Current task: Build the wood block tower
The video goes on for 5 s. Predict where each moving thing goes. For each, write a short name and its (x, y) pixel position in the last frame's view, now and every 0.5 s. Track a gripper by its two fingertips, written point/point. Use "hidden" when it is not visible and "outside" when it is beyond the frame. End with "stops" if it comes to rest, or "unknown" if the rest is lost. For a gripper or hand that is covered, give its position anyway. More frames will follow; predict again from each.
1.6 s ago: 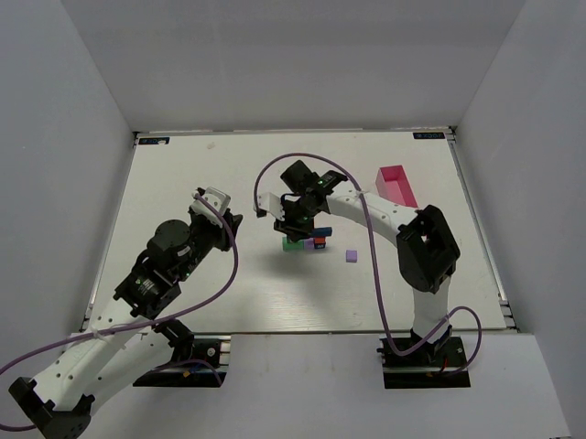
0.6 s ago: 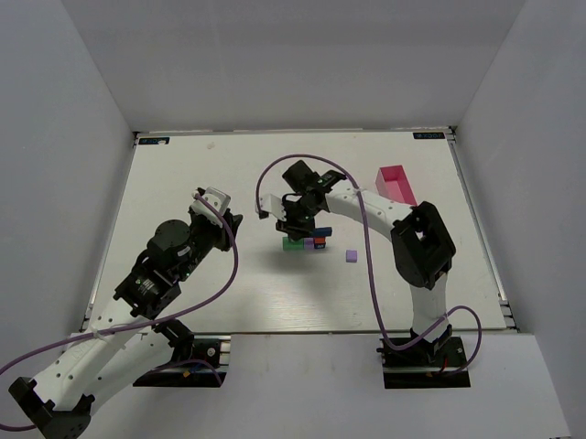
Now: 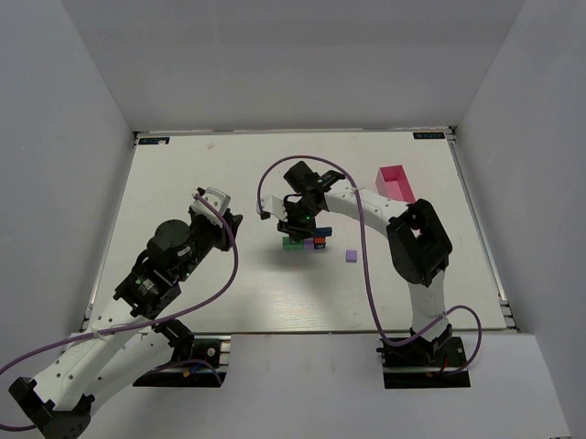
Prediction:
robot's left gripper: (230, 208)/(241, 214) (230, 208)/(241, 214) (230, 208)/(241, 214) (230, 208)/(241, 214) (230, 208)/(241, 214) (230, 208)/(241, 214) (228, 208)/(243, 218) (265, 227)/(267, 228) (260, 228)/(273, 240) (271, 230)/(281, 242) (340, 242)/(346, 257)
robot's right gripper: (295, 240)/(294, 231) (295, 240)/(294, 232) (294, 240)/(293, 232) (294, 240)/(293, 232) (296, 249)/(295, 230) (296, 251)/(294, 227) (293, 223)/(295, 195) (353, 200)/(353, 199) (358, 261)/(356, 241) (356, 246)/(359, 228) (395, 189)/(395, 189)

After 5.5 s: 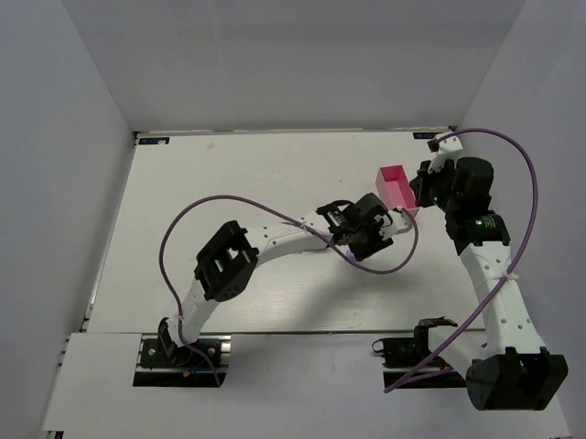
robot's left gripper: (364, 243)/(370, 256) (353, 247)/(359, 263) (352, 245)/(358, 263) (351, 249)/(355, 263) (353, 254)/(355, 264) (355, 251)/(358, 261) (357, 234)/(361, 244) (321, 227)/(325, 237) (295, 217)/(299, 226) (293, 220)/(296, 229) (294, 220)/(295, 230)

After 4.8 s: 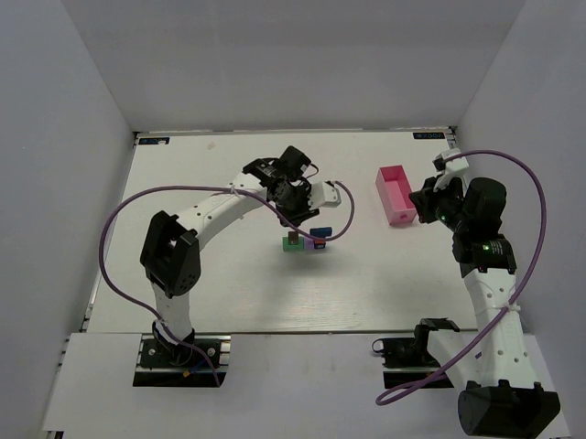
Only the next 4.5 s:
robot's left gripper: (296, 216)/(297, 226) (293, 222)/(294, 231) (295, 228)/(296, 237) (294, 230)/(295, 239) (295, 228)/(295, 237) (294, 228)/(295, 237) (295, 230)/(296, 239) (295, 229)/(296, 238) (294, 226)/(296, 243) (294, 220)/(297, 247)

